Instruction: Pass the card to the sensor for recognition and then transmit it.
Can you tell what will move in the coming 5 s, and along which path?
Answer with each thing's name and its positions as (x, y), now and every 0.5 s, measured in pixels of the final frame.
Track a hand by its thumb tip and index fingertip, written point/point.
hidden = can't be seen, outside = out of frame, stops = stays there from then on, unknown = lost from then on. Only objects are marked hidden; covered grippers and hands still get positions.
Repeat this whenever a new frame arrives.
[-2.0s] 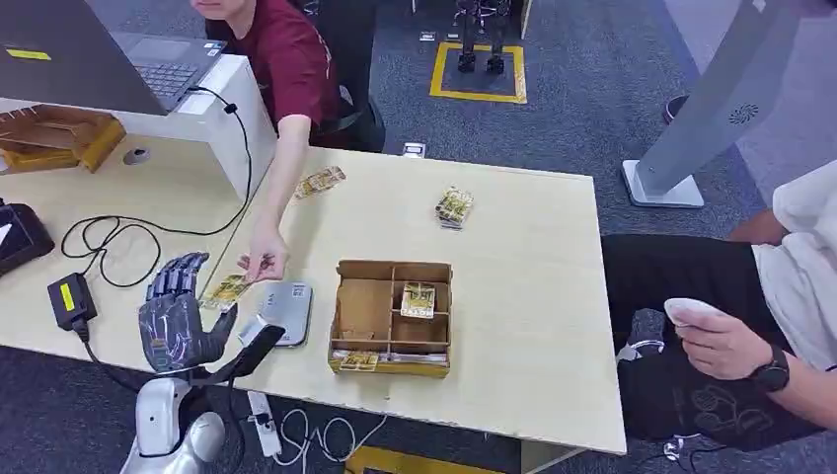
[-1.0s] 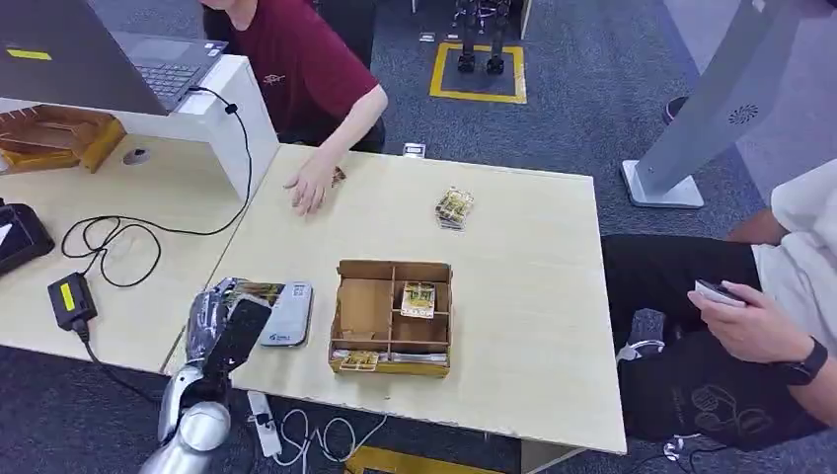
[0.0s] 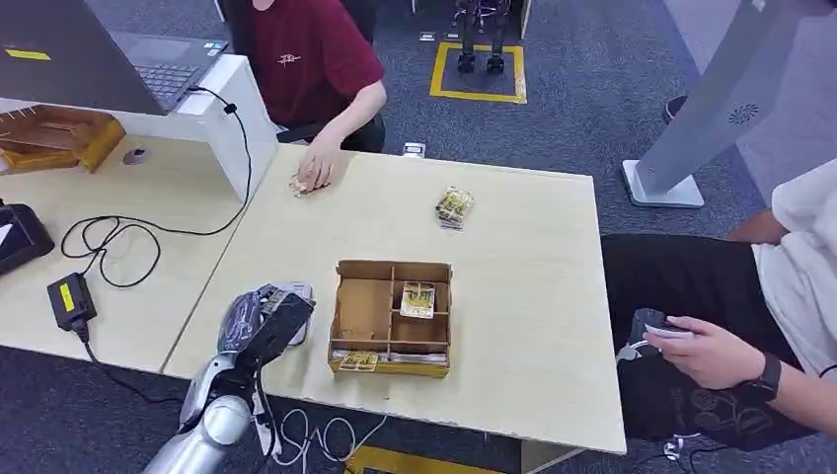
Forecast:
yellow printed card: hidden (256, 305) (254, 312) (259, 314) (230, 244) (205, 187) (214, 189) (275, 183) (274, 173) (252, 183) (237, 207)
robot hand: (276, 301)/(272, 288) (250, 306)/(246, 293) (243, 314)/(238, 297) (250, 316)/(247, 301) (226, 246)/(220, 233) (205, 191)/(197, 177) (218, 195)/(211, 177) (273, 246)/(234, 187) (307, 334)/(273, 259) (320, 399)/(311, 328) (347, 415)/(351, 350)
human hand on the left: (297, 177)/(302, 190) (296, 182)/(302, 195) (292, 181)/(297, 194) (297, 178)/(302, 194) (282, 169)/(285, 185) (243, 164)/(258, 185) (222, 177)/(226, 194) (274, 168)/(274, 181) (273, 161)/(276, 171) (253, 173)/(257, 182) (247, 195)/(241, 207)
human hand on the right: (668, 319)/(645, 336) (659, 333)/(637, 352) (657, 336)/(636, 354) (693, 285)/(660, 299) (675, 259)/(643, 273) (660, 240)/(629, 254) (662, 245)/(633, 261) (776, 274)/(763, 295) (799, 302)/(799, 325) (760, 308)/(762, 330) (739, 289)/(737, 310)

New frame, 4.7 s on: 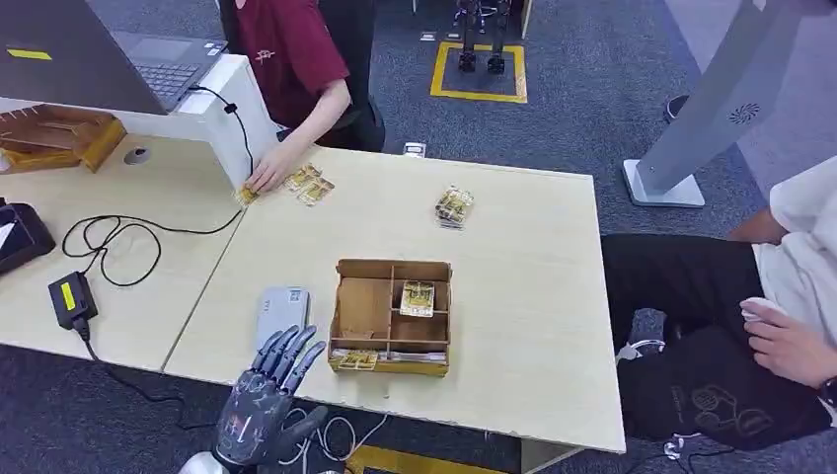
yellow printed card: (250, 192) (232, 209) (227, 197) (217, 191) (224, 195) (230, 191) (230, 191) (230, 191) (230, 191) hidden hidden
yellow printed card: (357, 360) (357, 360) (357, 360) (357, 360) (357, 360) (357, 360) (356, 352) (355, 343) (349, 324) (321, 260) (294, 197)
robot hand: (323, 411)/(323, 344) (360, 413)/(366, 349) (383, 397)/(388, 334) (379, 389)/(385, 326) (378, 381)/(378, 317) (365, 355)/(368, 340) (362, 339)/(364, 325) (359, 323)/(361, 310) (351, 299)/(352, 287) (319, 241)/(318, 227) (287, 184)/(284, 167)
human hand on the left: (249, 182)/(251, 191) (243, 198)/(234, 210) (230, 193)/(219, 203) (222, 194)/(218, 203) (226, 191)/(211, 199) (226, 192)/(221, 200) (253, 187)/(260, 197) (280, 181)/(299, 193) (300, 176)/(327, 190) (295, 170)/(312, 189) (291, 165)/(297, 188)
human hand on the right: (744, 305)/(744, 326) (731, 284)/(729, 305) (704, 287)/(702, 306) (697, 293)/(696, 312) (700, 295)/(697, 313) (700, 296)/(698, 314) (723, 283)/(718, 301) (745, 270)/(738, 288) (755, 258)/(745, 276) (714, 251)/(705, 270) (672, 244)/(665, 264)

